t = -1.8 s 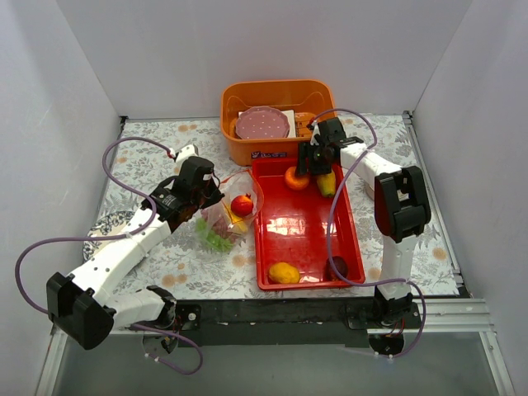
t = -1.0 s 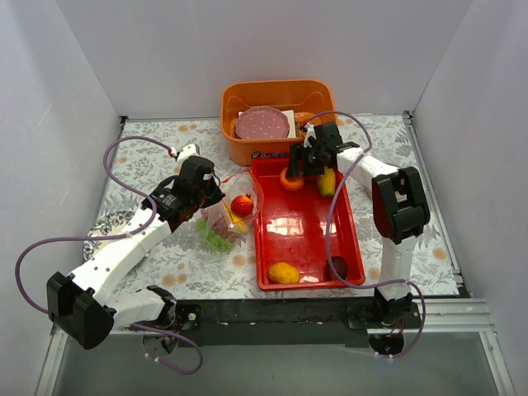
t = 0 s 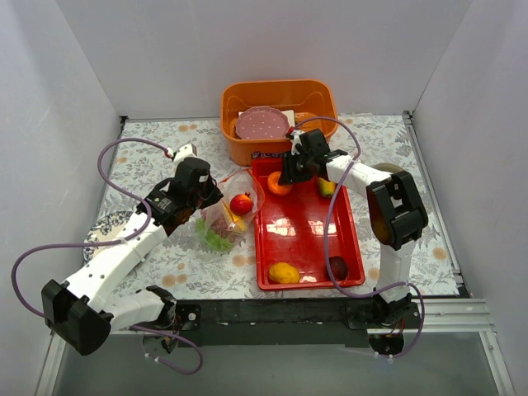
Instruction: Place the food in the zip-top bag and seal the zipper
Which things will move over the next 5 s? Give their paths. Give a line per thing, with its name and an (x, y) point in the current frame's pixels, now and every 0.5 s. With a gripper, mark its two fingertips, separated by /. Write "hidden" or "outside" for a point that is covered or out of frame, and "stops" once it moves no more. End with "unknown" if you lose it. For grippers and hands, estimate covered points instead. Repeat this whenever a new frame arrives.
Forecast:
orange: (280, 183) (281, 198) (282, 209) (284, 204) (271, 198) (248, 206) (229, 217) (218, 219) (218, 223) (213, 221) (210, 221)
robot's left gripper: (217, 191)/(218, 190) (214, 191)/(216, 190) (215, 193)/(216, 192) (216, 193)/(218, 193) (221, 193)/(222, 192) (226, 195)/(227, 194) (218, 192)/(220, 191) (209, 189)/(210, 189) (208, 195)/(209, 195) stops
robot's right gripper: (280, 184)/(289, 182) (278, 198)/(287, 196) (283, 207)/(292, 205) (286, 201)/(295, 199) (277, 197)/(287, 194) (246, 206)/(255, 203) (228, 204)/(242, 196) (251, 190)/(270, 182) (291, 183)/(316, 179) (294, 183)/(318, 177) (296, 183)/(319, 178)

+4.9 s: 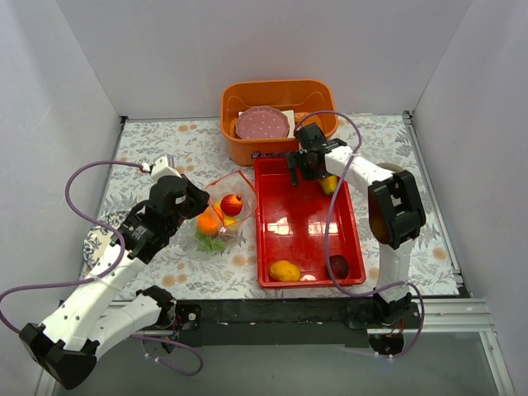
orange: (210, 221) (210, 221) (211, 221) (212, 222) (214, 223) (217, 225) stops
yellow-green mango: (328, 181) (327, 181) (326, 181) (323, 181) (316, 181) (304, 192) (271, 199) (249, 201) (238, 206) stops
robot's left gripper: (206, 194)/(207, 193) (206, 193)/(207, 193) (207, 194)/(208, 193) (208, 194)/(210, 193) (210, 194)/(211, 193) (211, 194)/(213, 194) (215, 195)/(216, 194) (217, 195)/(219, 195) (218, 195)/(219, 194) (217, 194)/(218, 193) (214, 192)/(215, 191)
robot's right gripper: (297, 184)/(320, 178) (300, 175)/(325, 169) (312, 181)/(336, 175) (313, 181)/(330, 176) (307, 182)/(324, 177) (301, 196)/(316, 193) (263, 198)/(277, 193) (237, 195)/(250, 190) (225, 202)/(242, 194) (254, 190)/(278, 182) (308, 242)/(335, 238)

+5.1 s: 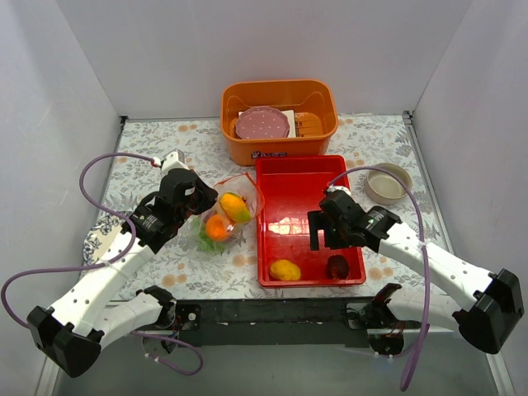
orange: (218, 228) (219, 228) (220, 228) (220, 228) (220, 228) (219, 228) (216, 229) (209, 226) (204, 225) stops
yellow-green mango: (235, 208) (236, 208) (237, 208) (237, 208) (237, 208) (237, 208) (236, 210) (227, 206) (219, 204) stops
dark purple fruit: (337, 267) (337, 267) (329, 262) (308, 229) (286, 205) (259, 199) (239, 204) (231, 205) (224, 206) (226, 205) (236, 205)
red pomegranate: (237, 207) (238, 207) (238, 207) (238, 207) (238, 207) (238, 207) hidden hidden hidden (229, 199) (230, 201)
robot's left gripper: (214, 192)/(215, 191) (216, 192)/(217, 191) (217, 192)/(218, 191) (217, 192)/(218, 191) (217, 193)/(219, 192) (219, 193)/(220, 193) (220, 194)/(221, 193) (217, 190)/(218, 189) (204, 189)/(205, 188) stops
robot's right gripper: (312, 245)/(340, 242) (321, 266)/(349, 264) (320, 264)/(338, 262) (292, 222)/(309, 219) (277, 207)/(293, 203) (246, 198)/(259, 194) (232, 210)/(242, 206) (222, 211)/(232, 206) (218, 215)/(231, 207) (233, 191)/(250, 181) (249, 198)/(252, 198)

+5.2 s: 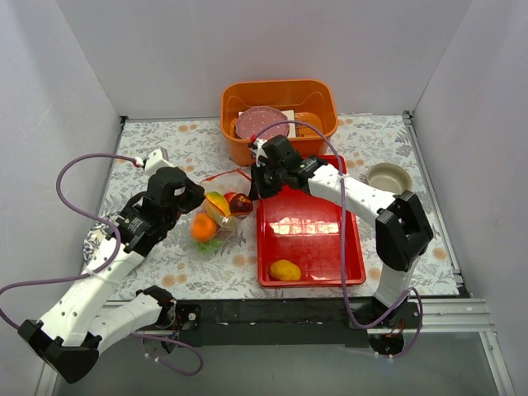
clear zip-top bag with orange zipper: (220, 210) (216, 201) (197, 207) (214, 218) stops
orange: (204, 227) hidden (176, 226) (196, 230) stops
yellow-green mango: (217, 205) (235, 203) (201, 196) (229, 214) stops
dark purple fruit: (241, 205) (216, 221) (200, 227) (220, 237) stops
yellow lemon: (285, 271) (285, 271) (285, 271) (285, 271) (285, 271) (285, 271) (285, 271) (284, 265) (292, 239) stops
red pomegranate: (231, 202) hidden hidden (202, 207) stops
green grapes: (210, 239) (217, 237) (175, 243) (198, 247) stops
robot's left gripper: (200, 188)/(201, 187) (192, 188)/(193, 187) (180, 186)/(181, 185) (196, 197)/(197, 196) (199, 195)/(201, 194) stops
robot's right gripper: (249, 198)/(249, 198) (214, 188)/(214, 188) (224, 200)/(224, 200) (241, 209)/(248, 206) (273, 224)/(290, 214) (283, 262)/(296, 251) (282, 271)/(295, 261) (283, 267)/(292, 261) (282, 236)/(301, 230) (284, 231)/(307, 223) (276, 234)/(297, 227)

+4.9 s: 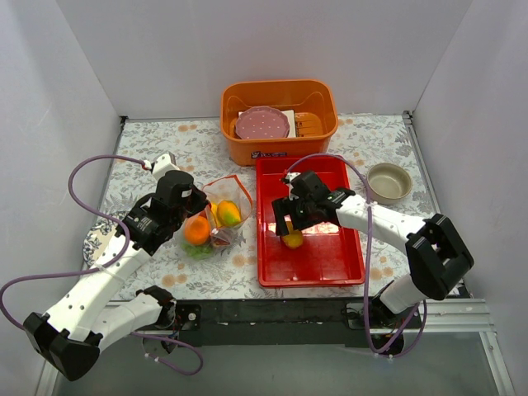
yellow lemon: (291, 235) (289, 238) (290, 237) (289, 238) (288, 235) (283, 220) (266, 199) (245, 199) (229, 203) (222, 212) (219, 216)
robot's left gripper: (202, 194)/(204, 194) (204, 193)/(205, 193) (206, 193)/(207, 192) (207, 193)/(208, 192) (209, 193)/(210, 192) (211, 193)/(212, 193) (214, 194)/(216, 193) (216, 194)/(218, 193) (213, 194)/(214, 193) stops
robot's right gripper: (277, 232)/(299, 225) (280, 236)/(301, 230) (280, 241)/(302, 235) (278, 239)/(298, 232) (280, 237)/(295, 232) (278, 226)/(293, 221) (256, 192)/(271, 187) (232, 204)/(246, 199) (217, 211)/(231, 205) (228, 204)/(247, 195) (251, 198)/(265, 196)

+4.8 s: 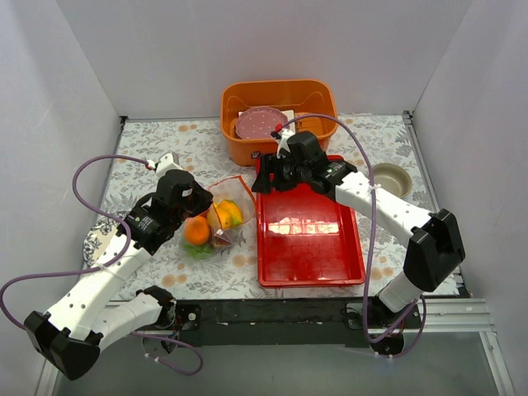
clear zip-top bag with orange zipper: (219, 218) (219, 218) (219, 218) (223, 220) (231, 222) (233, 223) stops
orange: (196, 230) (196, 230) (197, 231) (202, 231) (211, 232) stops
yellow-green mango: (230, 214) (231, 214) (232, 214) (235, 217) (242, 220) (242, 220) (242, 218) (242, 215) stops
dark purple fruit: (223, 237) (223, 237) (224, 237) (227, 240) (235, 243) stops
yellow lemon: (219, 216) (219, 217) (219, 217) (224, 220) (236, 224) (237, 226) (237, 225) stops
red pomegranate: (201, 210) (201, 210) (201, 210) hidden (214, 210) hidden hidden (216, 208) stops
green grapes: (199, 247) (199, 247) (199, 247) (201, 247) (208, 247) (210, 247) (210, 247) (210, 247) hidden hidden hidden
robot's left gripper: (209, 194)/(210, 194) (209, 194)/(211, 194) (211, 195)/(212, 194) (228, 201)/(229, 200) (250, 209)/(252, 208) (251, 220)/(262, 217) (230, 211)/(251, 205) (221, 231)/(240, 218) (229, 247)/(241, 228) (232, 255)/(241, 240) (239, 250)/(246, 240)
robot's right gripper: (252, 189)/(268, 185) (249, 205)/(258, 204) (253, 208)/(253, 208) (256, 209)/(256, 209) (261, 211)/(261, 211) (268, 212)/(268, 212) (269, 214)/(269, 214) (271, 214)/(271, 214) stops

